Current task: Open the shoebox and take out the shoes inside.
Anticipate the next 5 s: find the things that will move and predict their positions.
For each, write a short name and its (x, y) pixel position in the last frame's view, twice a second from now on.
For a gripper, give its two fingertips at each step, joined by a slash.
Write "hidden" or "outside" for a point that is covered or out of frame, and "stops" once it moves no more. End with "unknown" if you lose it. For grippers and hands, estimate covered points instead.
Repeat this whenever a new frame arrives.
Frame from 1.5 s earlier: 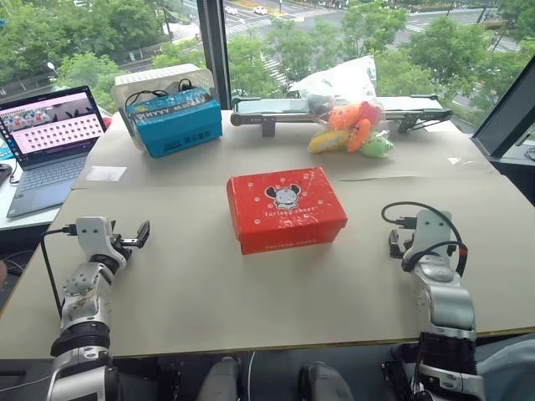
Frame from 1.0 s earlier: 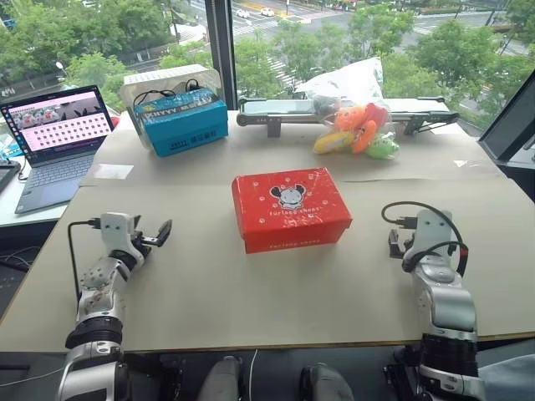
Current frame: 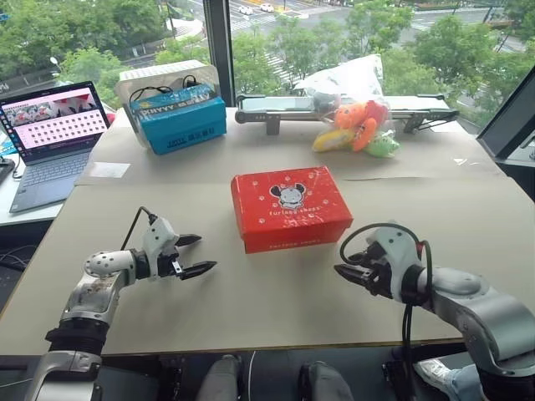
red shoebox: (290, 209) (285, 206) (280, 203) (276, 201) (271, 191) (267, 180) (263, 171) (264, 179) (266, 191) (267, 195) (267, 195)
left gripper: (202, 237)/(217, 262) (196, 238)/(211, 265) (190, 240)/(204, 268) (186, 242)/(198, 272) (187, 244)/(200, 274) (189, 246)/(202, 276) (190, 246)/(204, 277) (194, 246)/(208, 277) (201, 246)/(214, 277) (205, 250)/(217, 280) (202, 255)/(216, 284)
right gripper: (334, 267)/(349, 256) (321, 254)/(334, 242) (309, 241)/(319, 229) (299, 231)/(308, 218) (283, 187)/(293, 175) (266, 143)/(279, 131) (254, 141)/(267, 129) (253, 160)/(265, 145) (255, 195)/(266, 175) (250, 212)/(260, 191) (245, 221)/(252, 203)

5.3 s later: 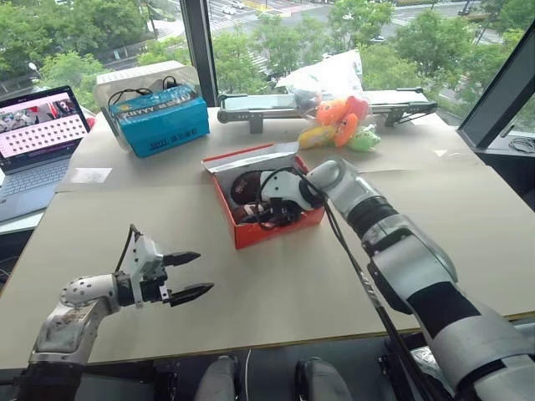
red shoebox: (267, 195) (266, 194) (266, 193) (265, 193) (259, 193) (258, 193) (259, 192) (259, 191) stops
brown shoe: (267, 210) (260, 183) (252, 157) (303, 151) (350, 179) (393, 200) (398, 199) (398, 199) (395, 199) stops
left gripper: (201, 255)/(215, 284) (203, 249)/(217, 279) (205, 244)/(218, 274) (206, 244)/(219, 274) (206, 242)/(220, 272) (206, 241)/(220, 271) (204, 231)/(220, 261) (194, 222)/(214, 250) (193, 225)/(213, 254) (191, 228)/(212, 257) (190, 230)/(210, 258)
right gripper: (250, 224)/(254, 205) (248, 196)/(252, 178) (246, 168)/(249, 151) (290, 162)/(301, 146) (328, 188)/(349, 172) (344, 210)/(375, 192) (289, 207)/(301, 186) (264, 206)/(268, 184) (258, 203)/(262, 182) (252, 199)/(256, 179) (251, 197)/(254, 180)

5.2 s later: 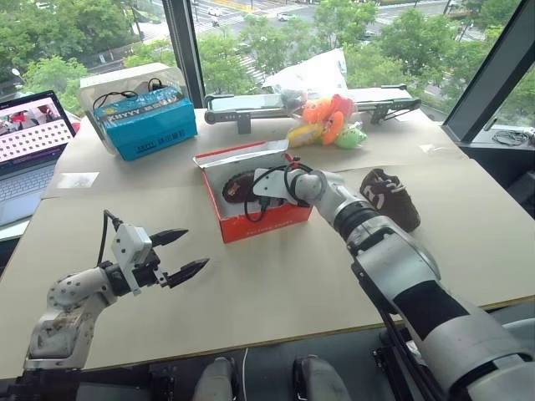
red shoebox: (255, 191) (261, 191) (262, 197) (262, 197) (268, 195) stops
brown shoe: (390, 200) (390, 200) hidden (390, 200) (398, 202) (398, 203) (397, 205) (396, 203) (400, 195) stops
brown shoe: (257, 185) (260, 185) (249, 166) (267, 134) (382, 92) (371, 186) (376, 197) (376, 197) (375, 192) (368, 186) (353, 184)
left gripper: (189, 230)/(210, 258) (191, 226)/(211, 256) (195, 224)/(215, 253) (196, 226)/(215, 254) (201, 229)/(220, 257) (204, 232)/(223, 261) stops
right gripper: (251, 196)/(254, 181) (253, 194)/(257, 179) (245, 173)/(248, 159) (264, 140)/(267, 127) (391, 105)/(391, 94) (378, 194)/(379, 184) (382, 206)/(383, 197) (380, 205)/(381, 196) (371, 196)/(372, 186) (364, 192)/(367, 178) (370, 187)/(373, 178)

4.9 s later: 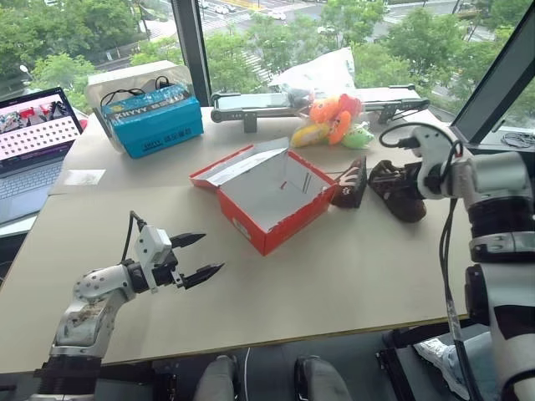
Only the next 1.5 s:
brown shoe: (398, 191) (400, 193) (405, 197) (409, 201)
brown shoe: (350, 183) (360, 188) (362, 189) (365, 190)
left gripper: (206, 234)/(225, 263) (205, 233)/(222, 262) (200, 229)/(220, 257) (182, 221)/(206, 244)
right gripper: (372, 186)/(374, 177) (366, 193)/(369, 181) (381, 213)/(386, 190) (411, 224)/(420, 197)

